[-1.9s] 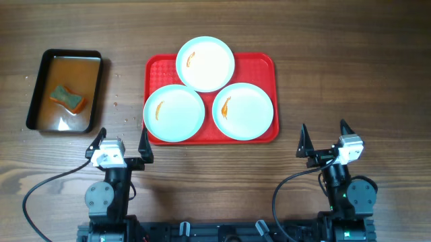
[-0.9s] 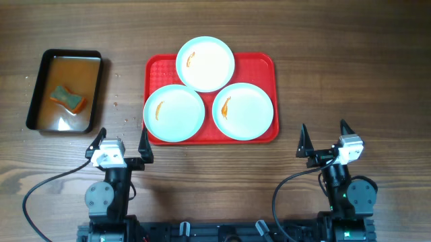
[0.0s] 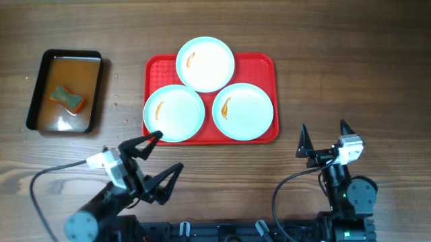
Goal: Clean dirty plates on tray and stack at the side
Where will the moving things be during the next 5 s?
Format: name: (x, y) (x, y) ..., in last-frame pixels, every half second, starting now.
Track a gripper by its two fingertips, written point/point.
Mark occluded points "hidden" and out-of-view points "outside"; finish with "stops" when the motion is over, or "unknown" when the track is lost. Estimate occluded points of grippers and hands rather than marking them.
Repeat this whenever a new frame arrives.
orange and green sponge: (68, 99) (68, 99) (68, 99) (68, 99) (68, 100) (70, 100) (68, 99) (69, 97) (65, 83) (61, 67) (54, 71)
robot's left gripper: (160, 133)/(180, 160) (79, 84)/(112, 63) (54, 94)/(72, 75) (70, 101)/(74, 97) (56, 99)/(70, 85) (68, 109)/(88, 86) (74, 110)/(89, 94) (72, 99)/(77, 92) (48, 59)/(48, 58) (69, 64)/(69, 64) (56, 67)/(56, 67)

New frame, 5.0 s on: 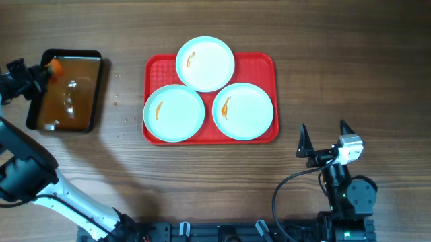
orange and green sponge: (54, 71) (52, 55) (37, 48) (19, 42) (19, 34) (25, 25) (26, 20) (117, 70) (177, 108) (176, 112) (176, 112)
robot's left gripper: (56, 67)/(56, 67) (63, 56)/(63, 56) (66, 66)/(66, 66) (57, 64)/(57, 64) (60, 73)/(60, 72) (58, 62)/(58, 62) (44, 59)/(44, 59) (172, 82)/(172, 82) (170, 119)/(192, 111) (112, 95)/(145, 78) (97, 108)/(129, 88)
robot's right gripper: (303, 125)/(340, 120) (303, 125)/(340, 120) (303, 125)/(340, 120) (303, 125)/(340, 120) (303, 125)/(340, 120) (303, 125)/(340, 120) (303, 125)/(340, 120) (303, 125)/(340, 120) (303, 125)/(340, 120) (303, 125)/(340, 120) (300, 134)/(335, 96)

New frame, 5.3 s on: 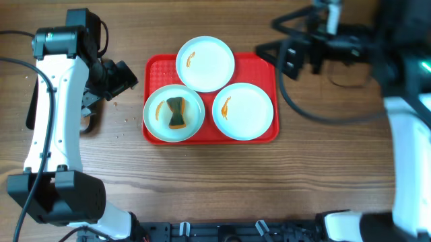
orange and green sponge: (176, 112) (176, 112) (176, 112) (176, 112) (176, 112) (176, 112) (176, 112) (177, 112) (177, 113) (161, 108) (160, 121)
robot's left gripper: (99, 109)/(131, 89) (99, 108)/(131, 87) (98, 107)/(130, 87) (98, 108)/(130, 87) (125, 121)/(150, 106) (159, 119)/(175, 111) (168, 110)/(183, 105) (174, 106)/(187, 101) (175, 109)/(179, 108) (148, 103)/(148, 103) (166, 116)/(166, 116)
robot's right gripper: (256, 50)/(271, 24) (183, 79)/(210, 73) (200, 98)/(214, 96) (198, 103)/(207, 100) (201, 102)/(202, 102) (201, 102)/(201, 102) stops

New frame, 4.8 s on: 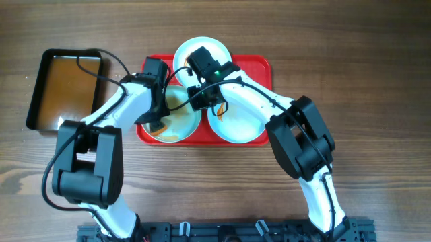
orange and green sponge: (157, 122) (166, 120) (133, 111) (76, 100) (75, 101) (75, 103) (76, 104) (77, 104) (78, 104) stops
light blue plate: (171, 114) (171, 112) (171, 112) (174, 91) (170, 65) (165, 77) (260, 56) (302, 57) (309, 71) stops
light blue plate: (202, 65) (203, 63) (203, 63) (203, 63) (203, 63) (203, 63) (203, 63) (203, 63) (203, 63) (203, 63) (186, 71)
robot's left gripper: (151, 116)/(151, 116) (158, 114)/(158, 114) (132, 92)/(133, 92) (68, 91)/(68, 91) (66, 92)/(67, 92) (67, 93)/(68, 93) (68, 95)/(69, 95) (69, 95)/(69, 95) stops
robot's right gripper: (198, 103)/(198, 103) (199, 103)/(199, 102) (198, 103)/(198, 103) (202, 76)/(202, 76) (184, 51)/(184, 51) (177, 65)/(177, 64) (289, 45)/(289, 45) (332, 72)/(344, 80) (233, 49)/(262, 50) (213, 67)/(235, 68) (216, 74)/(218, 74)

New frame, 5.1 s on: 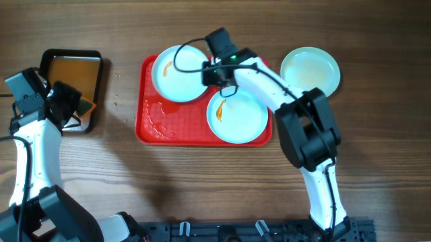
orange and green sponge: (82, 104) (90, 101) (127, 99) (166, 106) (157, 107) (154, 100) (154, 111) (95, 97) (89, 94) stops
light blue plate: (181, 73) (175, 101) (174, 107) (175, 104) (172, 104) (173, 103) (172, 104) (172, 91) (165, 54) (205, 63) (285, 53)
robot's left gripper: (72, 95)/(72, 95) (75, 93)/(75, 93) (139, 93)/(139, 93) (175, 100)/(175, 100) (148, 100)/(148, 100) (165, 98)/(165, 97) (143, 102)/(143, 102) (89, 84)/(89, 84) (83, 87)/(83, 87) stops
robot's right gripper: (208, 79)/(210, 79) (202, 99)/(202, 99) (202, 97)/(202, 97) (202, 96)/(202, 95) (200, 96)/(200, 96) (200, 96)/(201, 96) (199, 96)/(200, 96) (197, 76)/(197, 76) (170, 31)/(170, 31) (204, 38)/(204, 38) (325, 47)/(325, 47)

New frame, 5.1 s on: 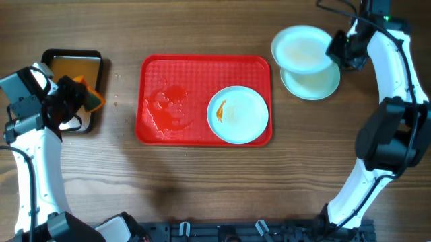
orange and green sponge: (89, 94) (89, 94) (89, 94) (89, 94) (89, 94) (89, 94) (124, 93) (159, 94) (171, 96) (177, 97) (187, 101)
light blue plate: (302, 50) (310, 68) stops
light blue plate: (237, 114) (237, 114) (237, 114) (233, 113) (227, 112) (221, 111) (211, 103) (205, 97) (202, 97) (194, 97) (191, 99)
robot's left gripper: (83, 87)/(83, 87) (83, 87)/(83, 87) (83, 87)/(83, 87) (83, 87)/(83, 87) (83, 87)/(83, 87) (83, 87)/(83, 87) (125, 78)/(125, 78) (159, 89)/(159, 89) (170, 89)/(170, 89) (181, 91)/(181, 91) (189, 97)/(189, 97)
robot's right gripper: (333, 60)/(333, 60) (342, 74)/(342, 74) (307, 74)/(331, 88) (251, 106)/(273, 106) (255, 121)/(269, 122) (251, 114)/(259, 113) (220, 96)/(224, 96) (227, 83)/(239, 83) (233, 93)/(238, 93) (219, 96)/(219, 96) (218, 95)/(218, 95)

